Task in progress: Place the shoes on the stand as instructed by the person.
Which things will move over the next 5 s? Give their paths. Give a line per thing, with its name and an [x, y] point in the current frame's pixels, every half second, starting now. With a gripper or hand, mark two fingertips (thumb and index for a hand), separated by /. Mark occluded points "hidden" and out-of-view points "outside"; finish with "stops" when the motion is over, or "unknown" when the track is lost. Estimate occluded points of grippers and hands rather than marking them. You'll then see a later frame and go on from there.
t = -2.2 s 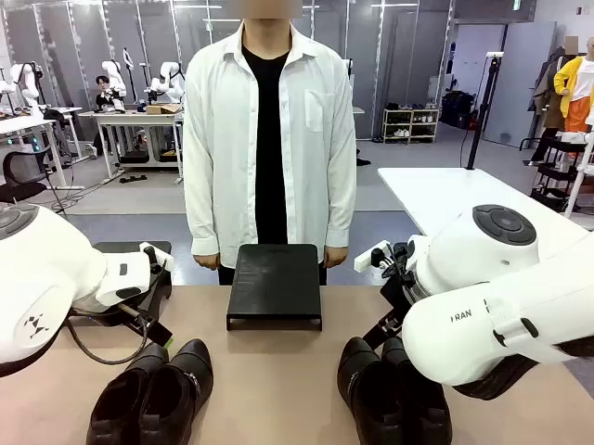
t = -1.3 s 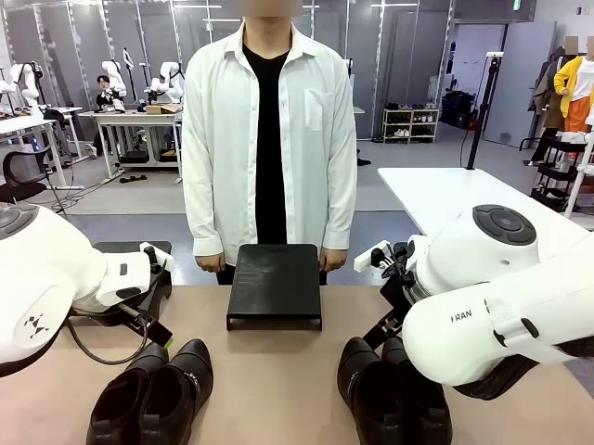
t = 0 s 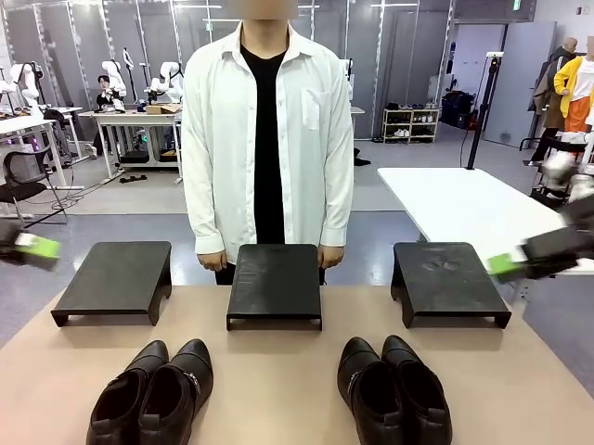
hand on the left: [226, 266]/[220, 271] [227, 259]/[221, 263] [228, 252]/[222, 255] [232, 243]/[226, 248] [245, 228]/[242, 241] [256, 216]/[255, 236] [257, 217]/[255, 237] [258, 217]/[255, 238] [260, 218]/[257, 238] [269, 220]/[265, 237] [271, 219]/[265, 237]
hand on the right: [319, 262]/[323, 268] [322, 264]/[326, 270] [325, 266]/[330, 271] [329, 267]/[333, 271] [334, 260]/[337, 264] [338, 255]/[340, 260] [337, 260]/[340, 265] [336, 265]/[341, 270] [339, 269]/[344, 275] [354, 272]/[358, 277] [355, 273]/[360, 279]
robot's left gripper: [62, 256]/[63, 266] outside outside outside outside outside outside outside outside outside [27, 308]/[4, 321]
robot's right gripper: [491, 279]/[482, 268] outside outside outside outside stops

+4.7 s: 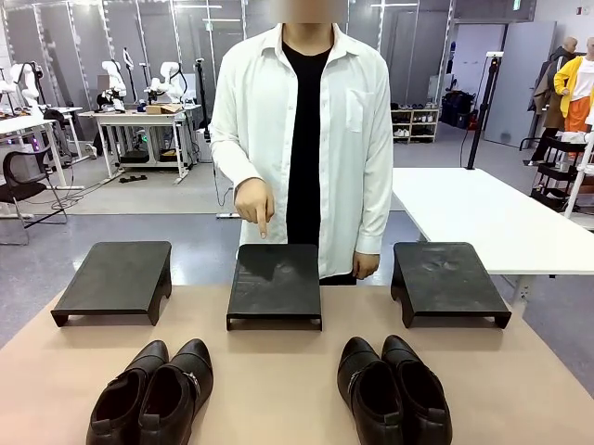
pair of black leather shoes: [150, 396] [150, 396] [150, 396] [150, 396] [150, 396] [150, 396] [150, 396] [150, 396] [151, 395] [150, 388] [143, 365]
robot's left gripper: outside [66, 320]/[34, 328] [133, 346]/[87, 351] [160, 359]/[109, 364] [165, 369]/[113, 376] [175, 385]/[123, 393] [177, 391]/[128, 398] [158, 408]/[145, 409] [156, 409]/[146, 410] [154, 403]/[150, 403] [145, 365]/[140, 365]

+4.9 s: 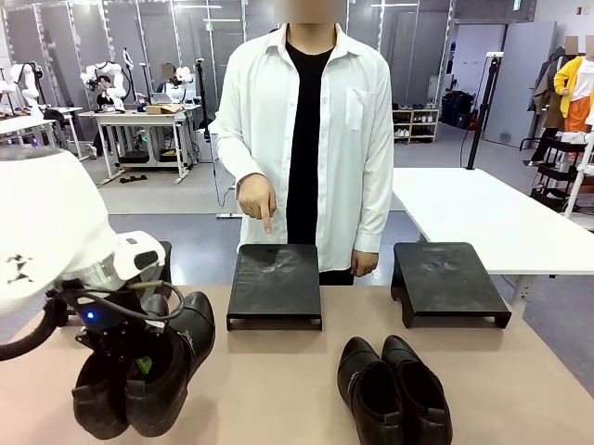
pair of black leather shoes: [144, 365] [139, 365] [151, 351] [193, 310] [234, 268] [260, 259] [270, 256] [271, 262] [271, 268] stops
hand on the left: [272, 215]/[269, 233] [271, 216]/[267, 234] [270, 216]/[266, 234] [269, 214]/[265, 232] [268, 213]/[264, 231] [267, 213]/[263, 231] [268, 213]/[263, 231] [269, 213]/[265, 231] [268, 214]/[263, 232] [264, 216]/[259, 233] [254, 228]/[249, 242]
robot's left gripper: [148, 371]/[143, 371] [140, 364]/[134, 364] [140, 368]/[134, 368] [194, 315]/[189, 315] [235, 273]/[230, 272] [261, 269]/[257, 269] [274, 262]/[270, 262] [272, 264]/[269, 264] [275, 268]/[268, 268] [280, 263]/[263, 261] [291, 260]/[257, 256]

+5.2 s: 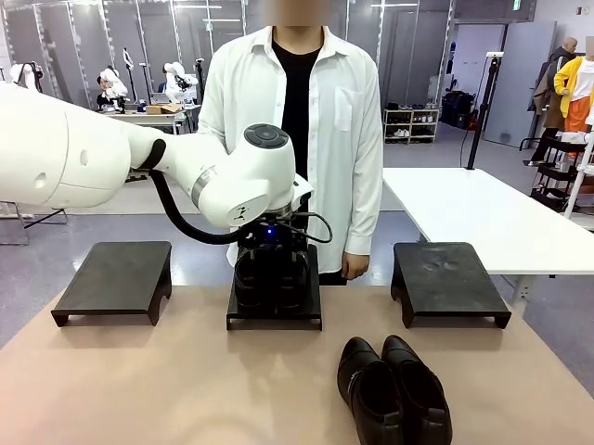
hand on the left: [250, 235]/[244, 248] [242, 252]/[237, 261] [235, 268]/[230, 273] [235, 269]/[230, 274] [235, 269]/[230, 275] [234, 269]/[229, 275] [236, 269]/[231, 274] [236, 270]/[231, 276] [236, 274]/[231, 280] [233, 278]/[226, 284] [222, 278]/[215, 285]
hand on the right: [343, 274]/[348, 280] [342, 275]/[347, 281] [341, 276]/[345, 282] [343, 274]/[347, 280] [345, 272]/[350, 278] [346, 271]/[351, 276] [345, 271]/[350, 276] [345, 268]/[349, 274] [351, 231]/[357, 239] [386, 119]/[401, 109] [376, 159]/[400, 159]
robot's left gripper: [293, 258]/[257, 254] [293, 260]/[256, 256] [293, 260]/[256, 256] [295, 239]/[256, 240] [255, 216]/[215, 231] [147, 222]/[121, 254] [43, 279]/[34, 317] outside outside outside outside

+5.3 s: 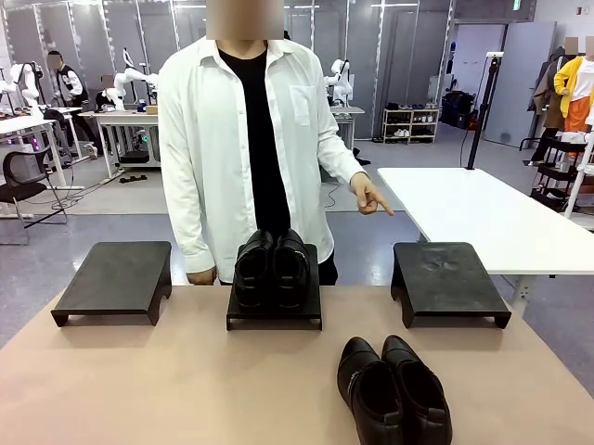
hand on the left: [214, 277]/[208, 286] [216, 275]/[211, 285] [233, 272]/[228, 278] [236, 270]/[230, 276] stops
robot's right gripper: outside outside outside [504, 330]/[472, 310] [466, 346]/[418, 342] [448, 345]/[398, 345] [450, 344]/[400, 343] [436, 357]/[388, 357] [424, 388]/[375, 390] [419, 397]/[372, 400] [411, 405]/[381, 408]

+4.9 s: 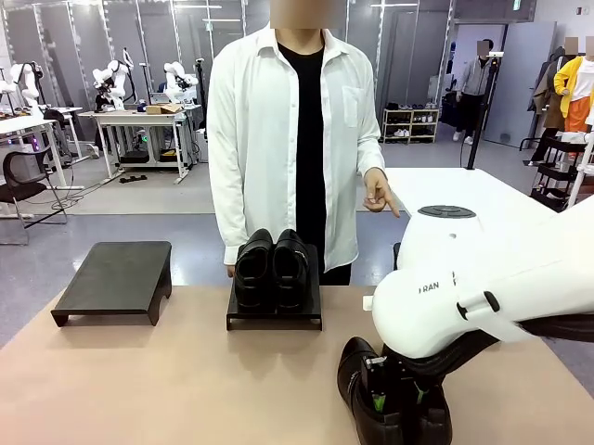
pair of black leather shoes: [394, 395] [393, 395] [394, 384] [401, 367] [409, 349] [431, 322] [470, 261] [461, 244] [453, 249] [449, 254] [445, 258]
robot's right gripper: [401, 407]/[389, 408] [399, 409]/[389, 409] [398, 398]/[394, 398] [414, 358]/[410, 358] [414, 360]/[410, 360] [436, 331]/[432, 331] [483, 270]/[479, 271] [466, 252]/[463, 252] [461, 257]/[458, 257] [453, 266]/[450, 266] [449, 266]/[446, 266]

